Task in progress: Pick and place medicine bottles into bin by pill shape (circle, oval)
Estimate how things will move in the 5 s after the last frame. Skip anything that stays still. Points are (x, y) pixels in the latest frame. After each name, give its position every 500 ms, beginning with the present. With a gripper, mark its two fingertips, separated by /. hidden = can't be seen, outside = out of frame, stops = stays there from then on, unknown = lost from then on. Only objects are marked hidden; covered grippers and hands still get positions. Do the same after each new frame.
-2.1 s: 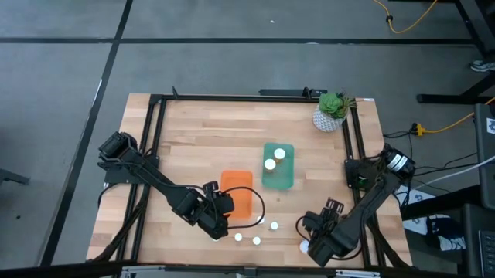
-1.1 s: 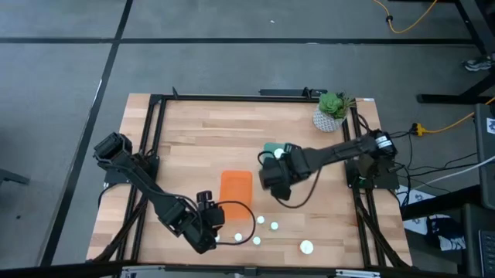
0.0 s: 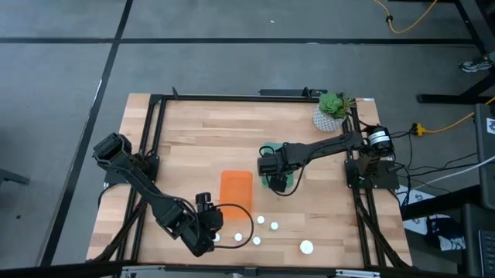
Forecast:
robot's right gripper: (277, 174)/(281, 163) (281, 176)/(285, 163) (300, 198)/(304, 184) (325, 237)/(331, 222) (323, 261)/(329, 247) (318, 258)/(323, 244) (307, 254)/(310, 239) (301, 252)/(303, 237) (301, 250)/(302, 238) (300, 243)/(301, 231) (292, 215)/(293, 203)

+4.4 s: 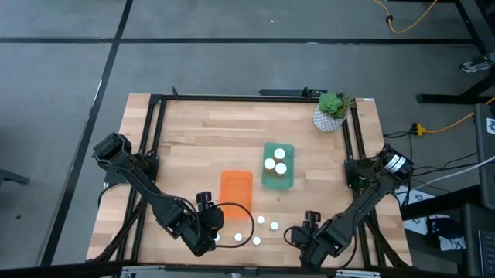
robot's right gripper: (300, 246)/(301, 234) (296, 222)/(296, 210) (281, 192)/(281, 180) (288, 179)/(288, 167) (280, 189)/(281, 177) (273, 183)/(275, 172) (271, 181)/(272, 171) (271, 183)/(273, 171) (268, 184)/(270, 172) (287, 216)/(288, 202) (308, 247)/(310, 231)

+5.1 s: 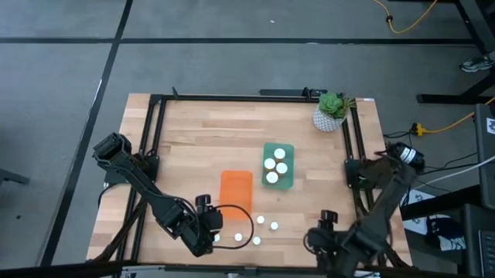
robot's left gripper: (219, 218)/(219, 231) (200, 240)/(199, 253) (207, 235)/(207, 248) (213, 230)/(214, 242) (217, 231)/(218, 243) (217, 231)/(219, 241) (218, 233)/(218, 239) (237, 203)/(237, 209) (242, 187)/(242, 192) (241, 182)/(241, 187) (239, 182)/(240, 188)

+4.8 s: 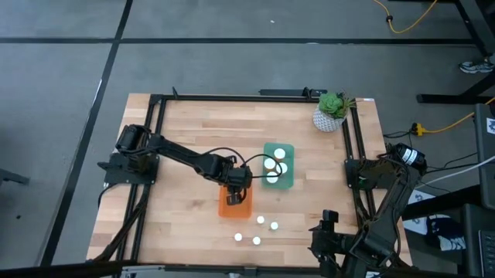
robot's left gripper: (240, 182)/(240, 187) (239, 182)/(240, 189) (240, 180)/(241, 188) (244, 182)/(245, 191) (233, 220)/(232, 231) (224, 236)/(223, 247) (231, 230)/(230, 239) (237, 231)/(236, 241) (241, 232)/(240, 242) (242, 234)/(241, 241) (240, 225)/(239, 233)

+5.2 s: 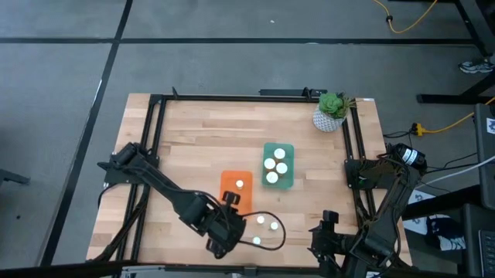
robot's left gripper: (238, 219)/(235, 226) (231, 201)/(230, 208) (234, 193)/(233, 200) (233, 189)/(233, 195) (234, 187)/(234, 193) (234, 186)/(234, 193) (234, 186)/(234, 193) (234, 184)/(233, 192) (242, 195)/(241, 204) (250, 228)/(248, 238) (257, 243)/(254, 252)

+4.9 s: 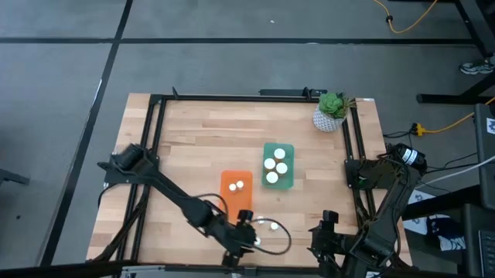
robot's left gripper: (256, 242)/(253, 251) (259, 236)/(256, 245) (247, 234)/(245, 243) (246, 234)/(244, 242) (250, 237)/(248, 246) (255, 237)/(253, 246) (258, 239)/(256, 247) stops

